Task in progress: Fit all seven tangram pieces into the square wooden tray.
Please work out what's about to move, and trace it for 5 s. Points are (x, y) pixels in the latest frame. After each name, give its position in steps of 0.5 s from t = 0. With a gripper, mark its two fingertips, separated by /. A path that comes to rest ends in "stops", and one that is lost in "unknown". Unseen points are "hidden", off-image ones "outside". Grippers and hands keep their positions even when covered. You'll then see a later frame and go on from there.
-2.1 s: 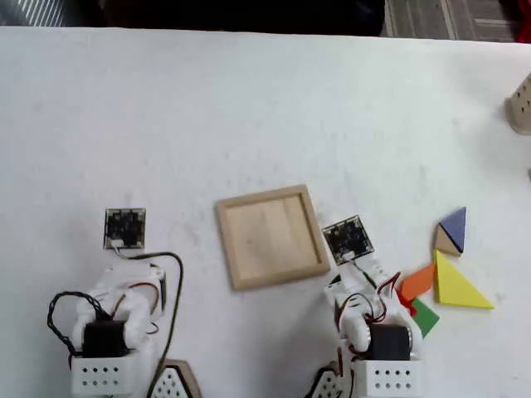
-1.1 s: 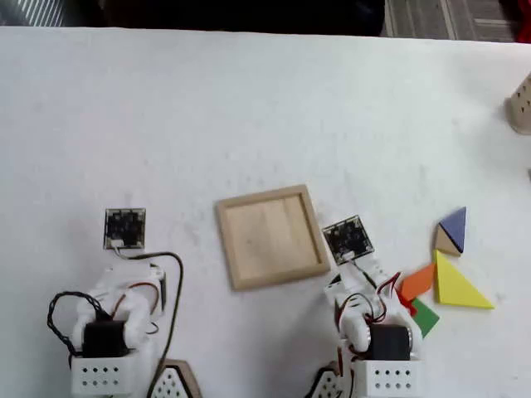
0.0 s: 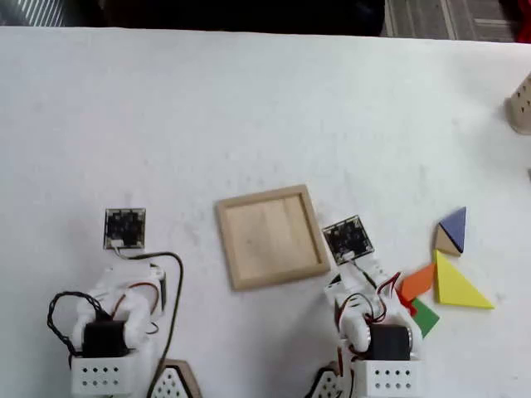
square wooden tray: (272, 237) (272, 237) (272, 237) (272, 237) (272, 237) (265, 235) (252, 231) (242, 212) stops
left gripper: (153, 275)/(162, 277) (158, 245)/(168, 249) (170, 216)/(199, 216) (201, 220)/(226, 215) (216, 222)/(238, 215) (215, 214)/(231, 208) (207, 206)/(217, 204) (198, 188)/(213, 187) (194, 193)/(226, 192) (180, 215)/(193, 216) (170, 246)/(181, 248)
right gripper: (335, 290)/(345, 286) (362, 292)/(372, 291) (364, 292)/(374, 291) (364, 292)/(374, 291) (364, 292)/(374, 291) (364, 292)/(374, 291) (364, 292)/(374, 291) (364, 292)/(374, 291) (366, 292)/(376, 291) (380, 290)/(390, 290) (406, 285)/(417, 286)

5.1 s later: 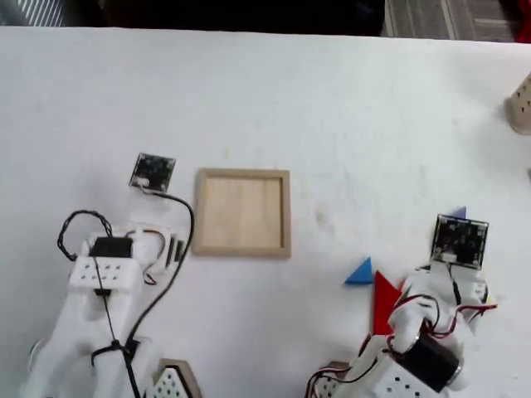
purple triangle: (455, 228) (455, 228) (455, 228) (455, 228) hidden hidden hidden (449, 239) hidden hidden hidden
small tan triangle: hidden (445, 242) (445, 242) (445, 242) hidden hidden (437, 244) (425, 247) stops
right gripper: (412, 284)/(422, 285) (454, 256)/(465, 259) (462, 236)/(485, 236) (447, 225)/(479, 222) (439, 226)/(472, 222) (443, 230)/(473, 227) (447, 233)/(473, 232) (444, 236)/(466, 237) (436, 244)/(464, 241) (437, 243)/(467, 242) (440, 241)/(470, 241)

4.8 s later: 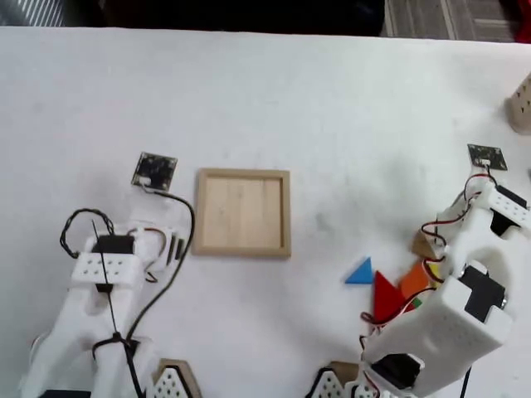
right gripper: (439, 242)/(469, 242) (441, 240)/(472, 240) (427, 223)/(462, 223) (424, 208)/(461, 212) (431, 226)/(466, 231) (436, 227)/(470, 233) (443, 227)/(472, 233) (439, 231)/(468, 237) (436, 235)/(460, 236) stops

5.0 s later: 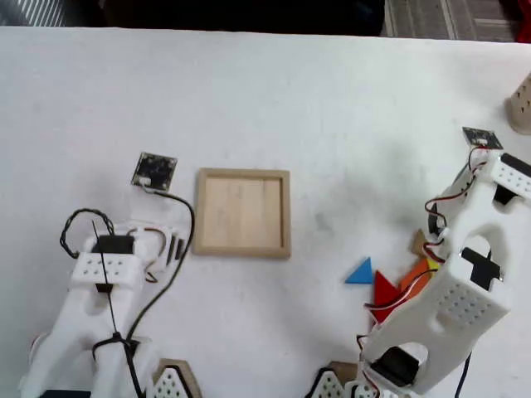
purple triangle: hidden (402, 209) hidden hidden (252, 215) (252, 215) (252, 215) (252, 215) (252, 214) (242, 205) (230, 192)
left gripper: (168, 251)/(179, 254) (158, 245)/(168, 247) (143, 238)/(152, 238) (135, 235)/(145, 235) (144, 233)/(154, 233) (176, 219)/(187, 220) (247, 219)/(257, 223) (282, 233)/(292, 237) (275, 240)/(285, 244) (250, 229)/(260, 231) (225, 217)/(235, 218)
right gripper: (437, 234)/(456, 235) (403, 210)/(424, 212) (305, 210)/(325, 204) (238, 221)/(258, 209) (263, 216)/(288, 205) (333, 237)/(358, 231) (388, 288)/(409, 286) (400, 303)/(419, 301) stops

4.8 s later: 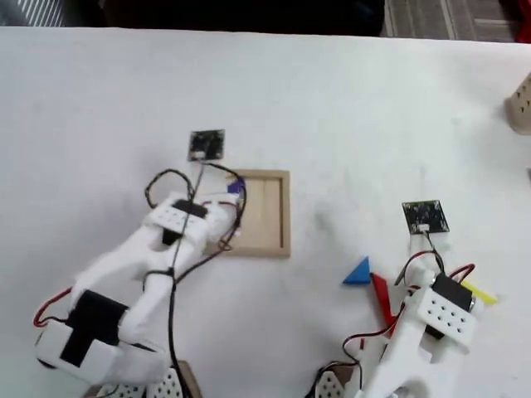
square wooden tray: (242, 212) (242, 212) (241, 212) (241, 212) (241, 212) (235, 206) (229, 199) (229, 198) (229, 198) (234, 201) (245, 207)
purple triangle: (231, 193) (230, 191) (228, 189) (227, 187) (227, 187) hidden hidden hidden (202, 177) (209, 178) (224, 180)
left gripper: (226, 219)/(236, 220) (223, 215)/(233, 215) (221, 211)/(231, 211) (219, 206)/(229, 206) (237, 214)/(247, 215) (232, 203)/(242, 203) (217, 186)/(227, 185) (191, 178)/(201, 176) (163, 175)/(172, 171) (181, 180)/(190, 177) (199, 183)/(209, 181)

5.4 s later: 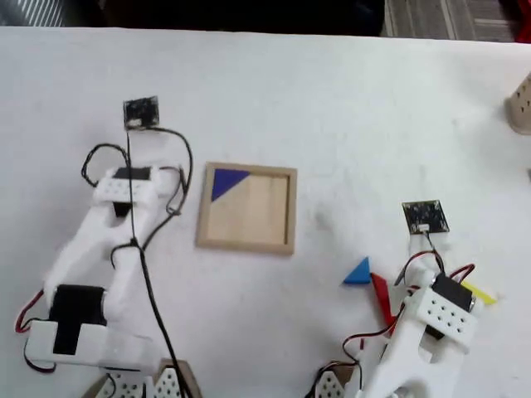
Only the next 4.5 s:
right gripper: (396, 303)/(415, 300) (441, 287)/(459, 285) (468, 285)/(483, 278) (471, 290)/(481, 276) (466, 289)/(474, 274) (458, 287)/(468, 276) (444, 282)/(456, 277) (417, 287)/(430, 281) (385, 280)/(398, 274) (360, 259)/(373, 252)

